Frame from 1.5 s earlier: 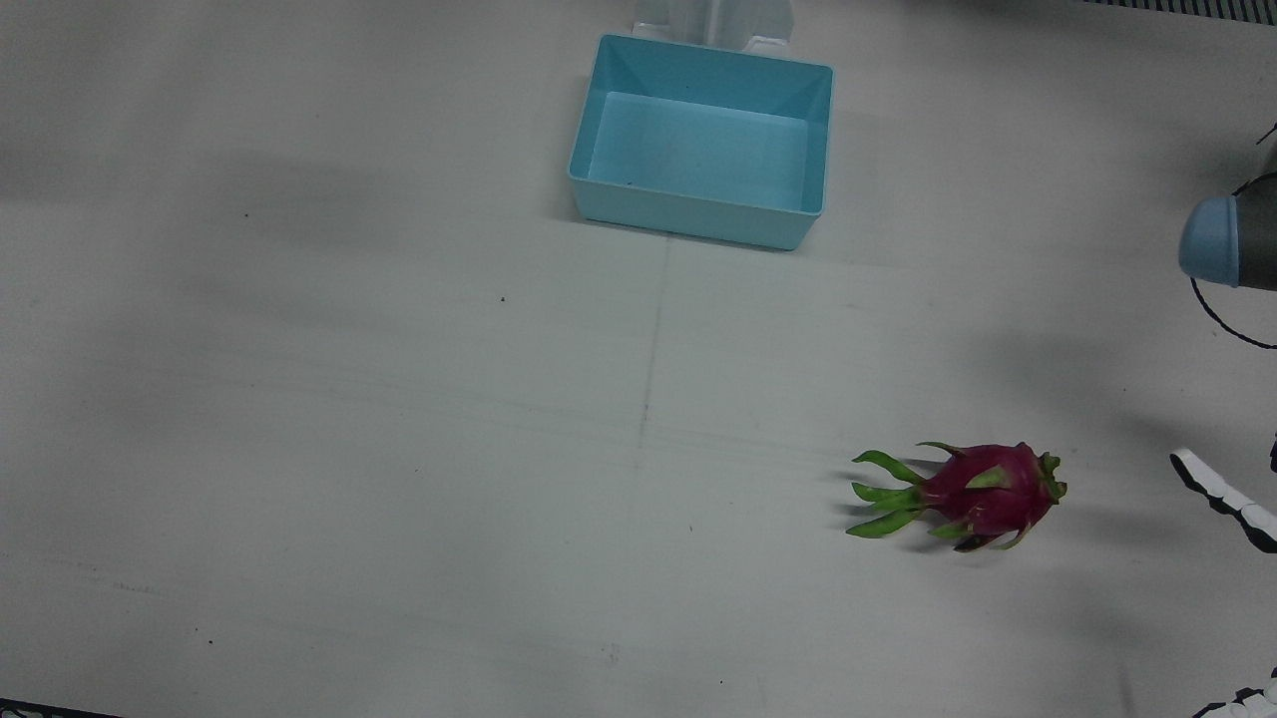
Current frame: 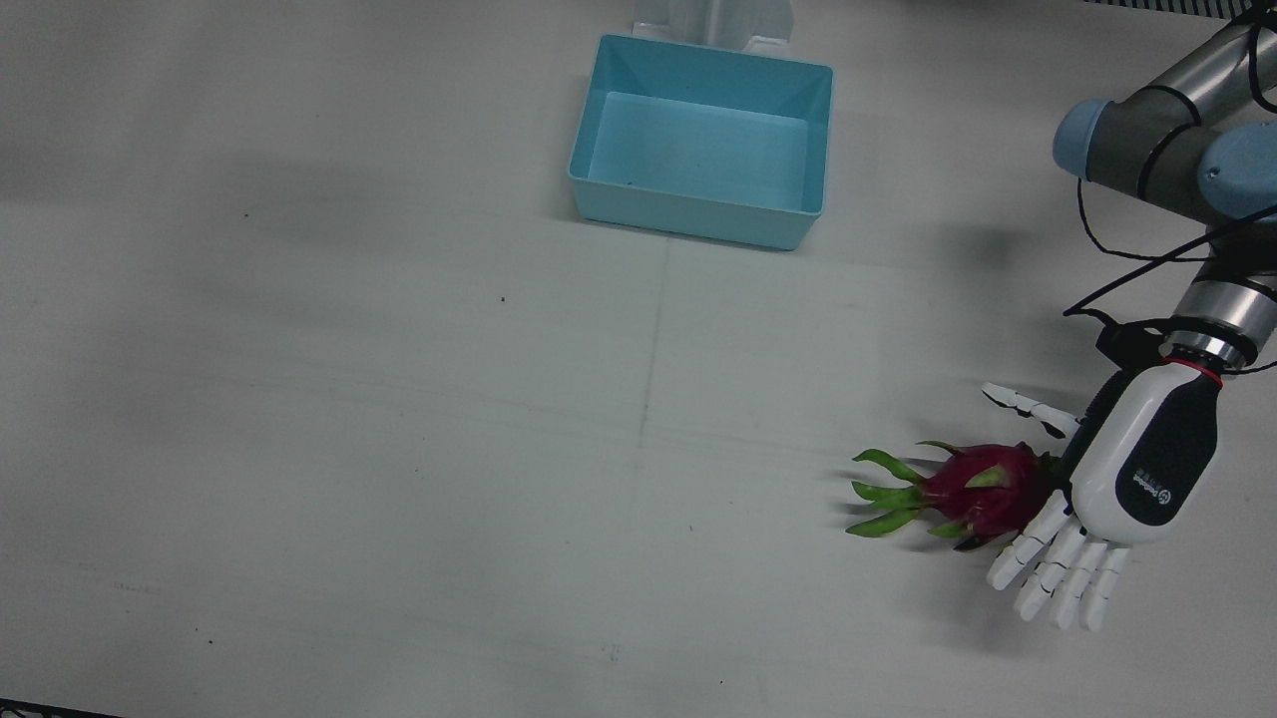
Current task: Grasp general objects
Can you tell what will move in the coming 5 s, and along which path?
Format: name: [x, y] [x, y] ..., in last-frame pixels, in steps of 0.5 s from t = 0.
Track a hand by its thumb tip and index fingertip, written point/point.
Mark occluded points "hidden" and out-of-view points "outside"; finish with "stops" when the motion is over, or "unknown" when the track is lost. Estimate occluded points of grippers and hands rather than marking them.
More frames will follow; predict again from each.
white five-fingered robot hand: [986, 389]/[996, 582] [991, 402]/[996, 584] [982, 400]/[979, 575] [969, 394]/[958, 563] [961, 391]/[942, 554] [984, 411]/[959, 563] [1006, 431]/[969, 568] [1028, 452]/[978, 574] [1024, 448]/[982, 562] [1016, 439]/[985, 547] [1008, 431]/[988, 533]

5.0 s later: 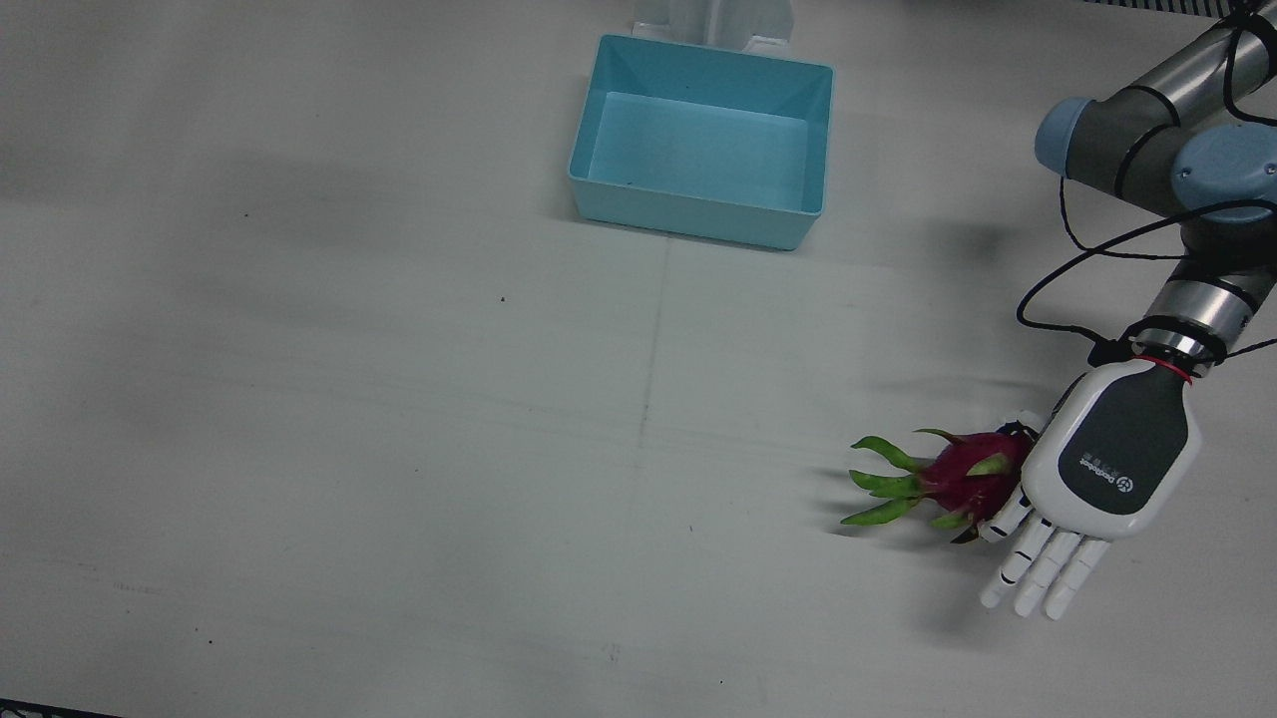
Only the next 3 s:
pink dragon fruit with green leaves: [968, 477] [863, 380] [779, 282] [734, 182] [689, 82] [663, 50] [645, 45]
white five-fingered robot hand: [1008, 431]/[988, 533] [916, 338]/[867, 440] [839, 247]/[772, 343] [789, 159]/[721, 241] [739, 71]/[671, 139] [701, 33]/[635, 93] [668, 16]/[604, 71]

